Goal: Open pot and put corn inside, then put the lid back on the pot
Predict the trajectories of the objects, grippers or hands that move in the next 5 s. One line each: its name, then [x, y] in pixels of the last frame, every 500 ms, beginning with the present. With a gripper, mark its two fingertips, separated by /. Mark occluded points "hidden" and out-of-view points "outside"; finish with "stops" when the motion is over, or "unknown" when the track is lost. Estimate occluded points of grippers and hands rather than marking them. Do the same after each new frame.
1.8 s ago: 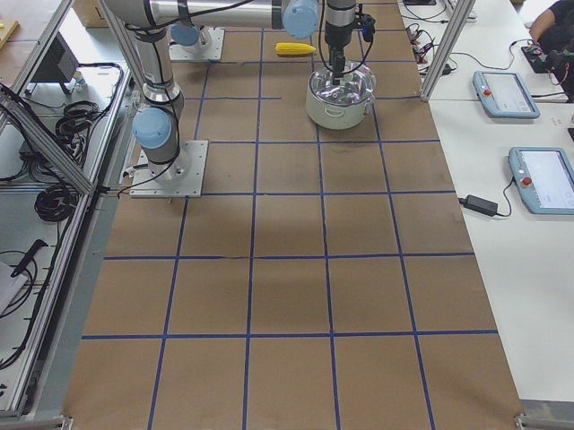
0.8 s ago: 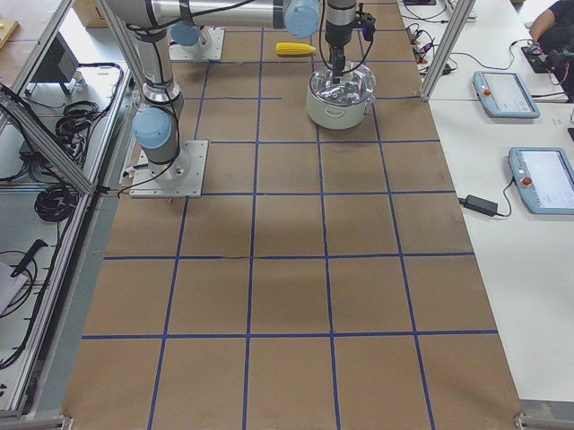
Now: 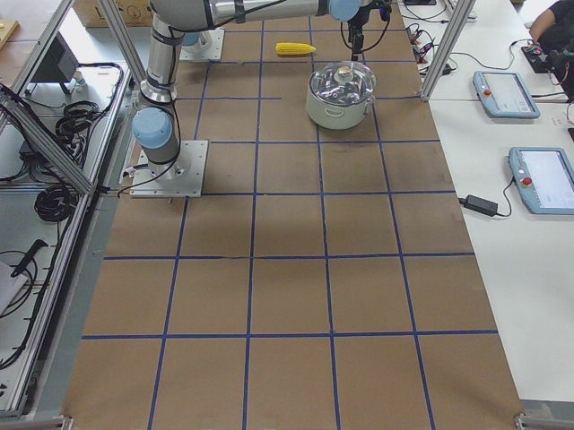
robot's left gripper: outside outside outside outside outside outside outside outside outside outside outside/[294, 0]
robot's right gripper: [351, 44]/[354, 61] [355, 55]/[358, 71] [354, 62]/[356, 78] [351, 64]/[353, 80] [349, 65]/[351, 80] [348, 66]/[350, 81] [347, 68]/[349, 82] [344, 73]/[345, 81] [345, 69]/[346, 77] [351, 59]/[351, 68] [350, 62]/[350, 71]

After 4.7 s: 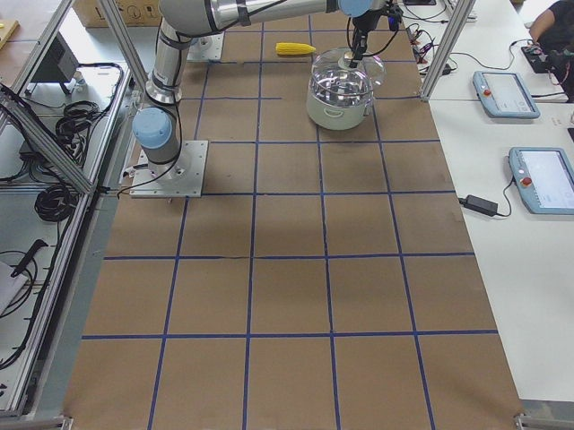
glass pot lid: [348, 71] [335, 79] [321, 87] [314, 93] [313, 97] stops
yellow corn cob: [295, 48] [295, 48] [295, 48] [295, 48] [295, 48] [301, 46] [312, 42] [322, 38] [342, 52] [350, 71] [345, 82]
robot's left gripper: outside outside/[294, 10] [292, 24]/[292, 35] [292, 39]/[292, 50] [296, 44]/[295, 55] [296, 48]/[295, 52] [306, 40]/[306, 43] [325, 33]/[326, 36] [342, 56]/[343, 59] [347, 74]/[347, 77] [345, 78]/[345, 84]
robot's right gripper: [352, 58]/[353, 67] [343, 64]/[344, 74] [325, 73]/[325, 84] [320, 80]/[320, 90] [318, 82]/[319, 92] stops

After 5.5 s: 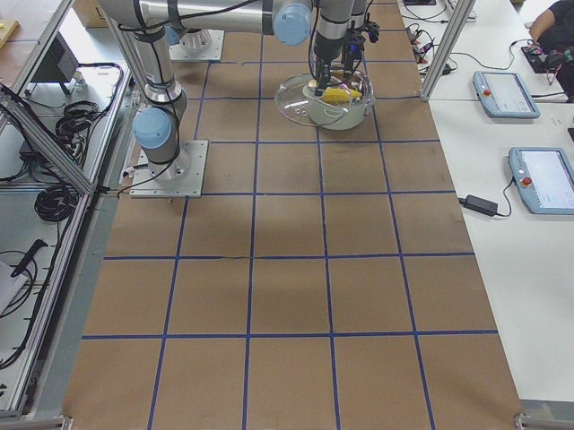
glass pot lid: [312, 99] [314, 92] [322, 84] [333, 78] [340, 75] [341, 78] [341, 81] stops
robot's left gripper: [344, 61]/[347, 74] [342, 28]/[345, 40] outside/[322, 4] outside stops
robot's right gripper: [318, 86]/[318, 96] [318, 80]/[319, 90] [322, 65]/[325, 74] [337, 59]/[340, 67] [344, 65]/[348, 73] [345, 69]/[348, 77] [344, 70]/[348, 78] [344, 72]/[347, 80] [345, 68]/[351, 81] [351, 60]/[358, 75] [351, 62]/[356, 79]

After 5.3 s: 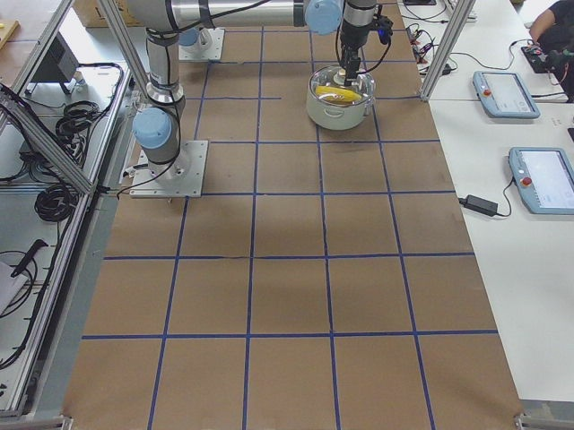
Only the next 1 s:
robot's right gripper: [344, 68]/[347, 86] [329, 75]/[332, 94] [324, 77]/[326, 95]

